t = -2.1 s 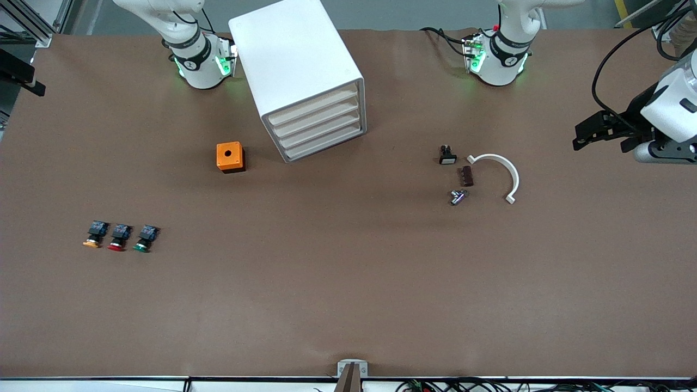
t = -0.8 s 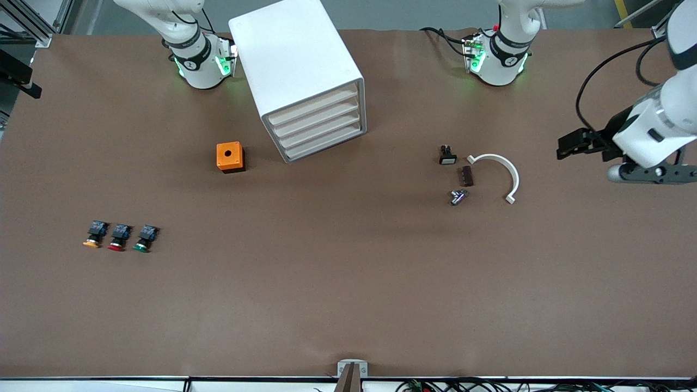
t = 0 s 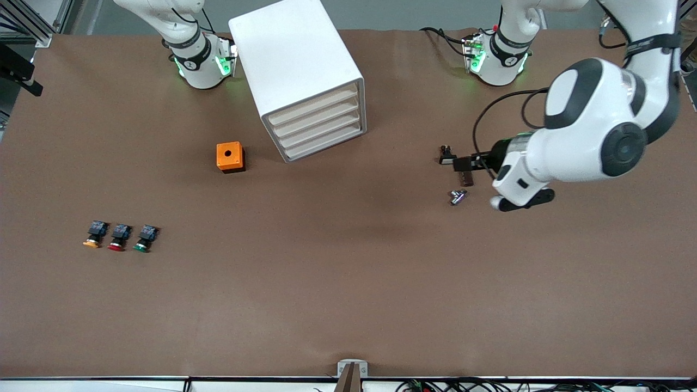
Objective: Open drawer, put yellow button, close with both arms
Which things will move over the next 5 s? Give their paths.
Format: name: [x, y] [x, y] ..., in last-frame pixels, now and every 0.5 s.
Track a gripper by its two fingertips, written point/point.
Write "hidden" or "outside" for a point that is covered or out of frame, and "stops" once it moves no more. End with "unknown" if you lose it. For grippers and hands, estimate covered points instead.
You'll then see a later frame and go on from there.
right gripper: [455, 160]/[454, 170] [384, 159]/[384, 172] [350, 157]/[345, 170] [358, 129]/[341, 167] [353, 113]/[342, 151] [349, 105]/[342, 138] [346, 101]/[341, 124] [345, 96]/[340, 110] [343, 91]/[339, 98] [343, 91]/[340, 96] [347, 97]/[343, 101]

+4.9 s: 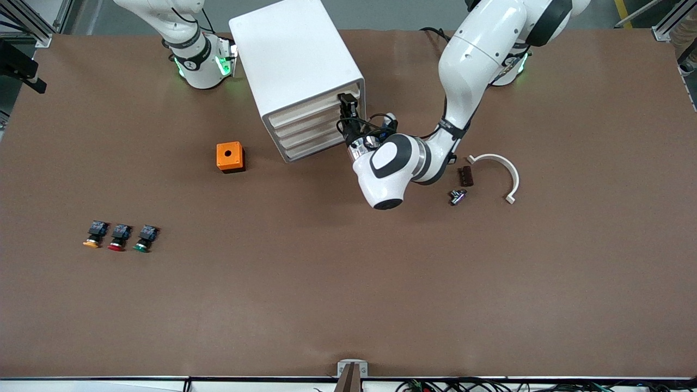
white top drawer: [300, 75] [307, 91] [316, 109] [317, 112] [319, 115] stops
left gripper: [46, 85]/[44, 93] [47, 85]/[45, 93] [47, 85]/[45, 93] [47, 112]/[45, 119] [47, 139]/[45, 146] [47, 166]/[46, 173] [58, 194]/[56, 201] [71, 223]/[69, 229] [90, 232]/[88, 240] [108, 227]/[105, 238] [111, 228]/[107, 237]
right gripper: [345, 94]/[341, 98] [354, 108]/[350, 111] [364, 124]/[358, 127] [368, 129]/[362, 140] [372, 134]/[365, 152] [377, 139]/[369, 165] [395, 146]/[378, 175] [413, 155]/[387, 185] [425, 178]/[399, 202] [429, 222]/[409, 234] [425, 240]/[414, 241]

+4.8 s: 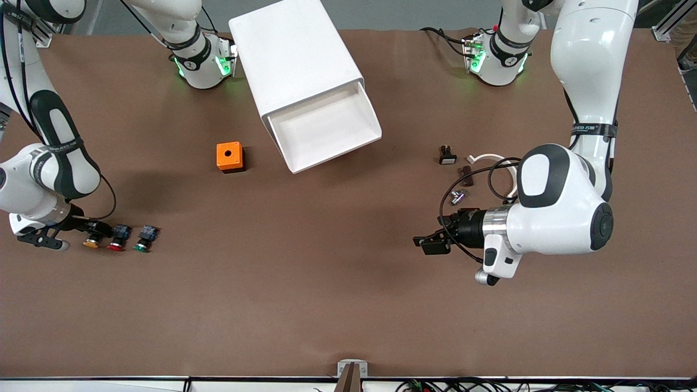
yellow push button: [96, 234] [96, 234] [96, 234] [92, 234] [86, 228] [91, 214] [139, 194] [201, 170] [252, 142] [297, 119] [313, 122]
left gripper: [111, 228]/[107, 237] [111, 228]/[107, 237] [110, 227]/[106, 235] [106, 226]/[102, 233] [101, 219]/[97, 226] [108, 204]/[103, 212] [157, 184]/[151, 193] [218, 162]/[212, 172] [270, 134]/[261, 144] [315, 111]/[305, 121] [331, 116]/[320, 125]
right gripper: [426, 237]/[414, 241] [424, 245]/[414, 242] [421, 253]/[413, 246] [420, 258]/[412, 250] [419, 258]/[412, 250] [419, 258]/[411, 250] [415, 253]/[408, 245] [410, 245]/[404, 237] [394, 236]/[389, 228] [379, 227]/[373, 220] [362, 214]/[357, 207]

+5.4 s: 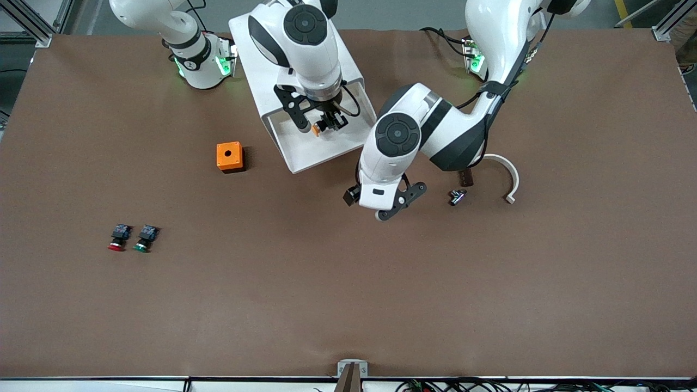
white top drawer: [320, 119] [320, 119] [320, 119] [320, 119] [320, 119] [320, 119] [320, 119] [320, 119] [318, 115] [313, 103] [307, 92]
yellow push button: [326, 124] [327, 126] [328, 130] [326, 131] [325, 131] [325, 131] [325, 131] [325, 131] [323, 127] [317, 117] [312, 106]
left gripper: [344, 120]/[332, 128] [345, 122]/[333, 131] [343, 124]/[332, 134] [341, 124]/[329, 137] [346, 109]/[336, 124] [333, 93]/[325, 111] [246, 96]/[241, 116] [141, 122]/[140, 137] [86, 144]/[84, 153] [83, 156]/[81, 164] [80, 168]/[79, 176]
right gripper: [350, 204]/[344, 197] [337, 191]/[331, 183] [330, 183]/[325, 175] [330, 182]/[325, 174] [330, 182]/[325, 174] [330, 180]/[324, 172] [330, 176]/[323, 168] [327, 172]/[321, 164] [322, 163]/[315, 156] [314, 152]/[308, 145] [307, 140]/[300, 134]

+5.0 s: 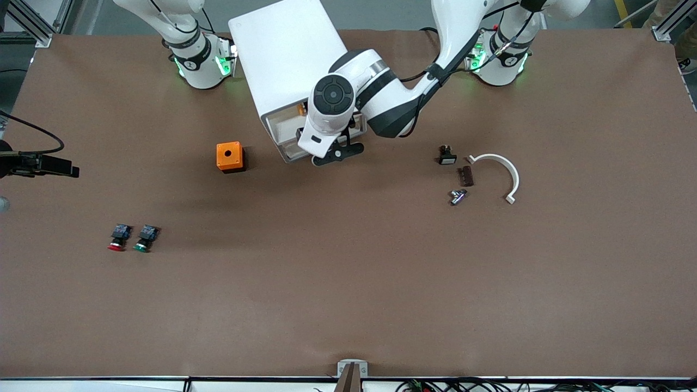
white top drawer: [307, 91] [300, 77] [298, 71] stops
left gripper: [80, 169]/[78, 176] [79, 170]/[77, 177] [76, 170]/[75, 177] [67, 169]/[66, 177] [64, 169]/[63, 177] [65, 170]/[64, 178] [62, 165]/[61, 174] [56, 156]/[54, 165] [49, 148]/[47, 156] [38, 136]/[36, 144] [36, 129]/[34, 138]
right gripper: [306, 139]/[300, 133] [300, 127]/[294, 121] [297, 121]/[290, 116] [298, 129]/[292, 123] [310, 153]/[304, 146] [335, 184]/[331, 176] [375, 199]/[371, 191] [423, 202]/[420, 194] [471, 205]/[468, 197] [538, 187]/[537, 178] [568, 176]/[568, 163]

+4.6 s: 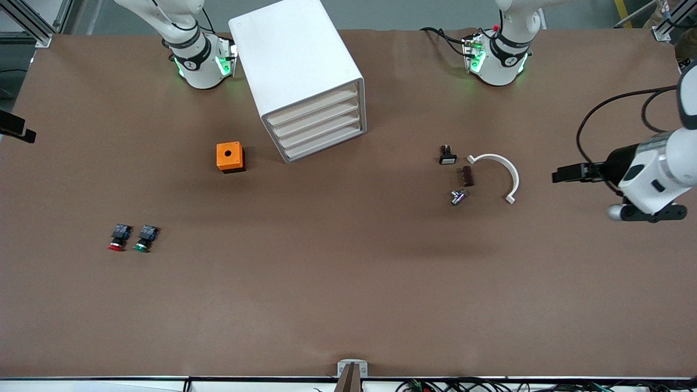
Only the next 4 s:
left gripper: [36, 133]/[34, 142] [36, 129]/[34, 137] [37, 124]/[34, 132] [37, 120]/[34, 129] [37, 115]/[35, 124] [41, 109]/[38, 118] [47, 108]/[44, 117] stops
right gripper: [553, 182]/[552, 173] [572, 174]/[573, 160] [585, 176]/[588, 158] [593, 177]/[596, 157] [592, 177]/[595, 157] [595, 172]/[599, 150] [600, 157]/[604, 134] [600, 148]/[605, 125] [598, 147]/[602, 123]

